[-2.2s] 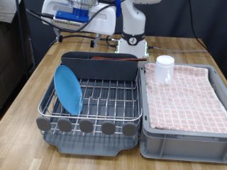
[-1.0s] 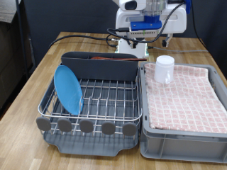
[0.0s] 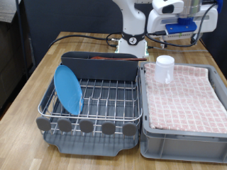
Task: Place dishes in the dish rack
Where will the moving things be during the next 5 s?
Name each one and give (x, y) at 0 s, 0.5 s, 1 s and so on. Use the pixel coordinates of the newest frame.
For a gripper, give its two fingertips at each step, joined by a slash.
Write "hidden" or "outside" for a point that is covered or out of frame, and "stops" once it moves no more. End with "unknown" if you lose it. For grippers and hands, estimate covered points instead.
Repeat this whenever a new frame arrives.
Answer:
gripper: (166, 47)/(190, 45) (170, 48)/(193, 46) (165, 57)/(186, 54) (168, 60)/(189, 57) (171, 68)/(191, 65) (167, 73)/(188, 70) (161, 77)/(182, 75) (160, 79)/(178, 77) (166, 79)/(171, 78) (170, 78)/(172, 77) (170, 73)/(172, 73)

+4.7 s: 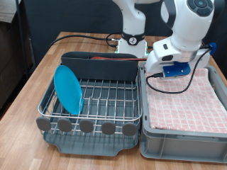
white mug: (165, 67) (164, 65) (159, 67) (155, 69) (152, 72) (152, 75) (147, 80) (143, 87) (140, 95) (137, 103) (133, 111)
gripper: (170, 76)/(172, 76) (167, 72)/(169, 72) (162, 73)/(164, 73) (155, 72)/(157, 72) (152, 76)/(155, 77) (153, 80)/(156, 80) (145, 85)/(148, 86) (139, 92)/(142, 93) (138, 100)/(141, 101) (135, 108)/(138, 108) (130, 116)/(133, 116)

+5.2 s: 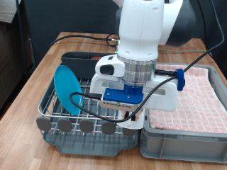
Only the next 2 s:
white mug: (132, 114) (130, 120) (129, 128) (129, 138) (130, 137)
gripper: (128, 119)/(131, 120) (123, 128)/(126, 128) (121, 131)/(126, 132) (114, 125)/(139, 128) (117, 111)/(149, 114)

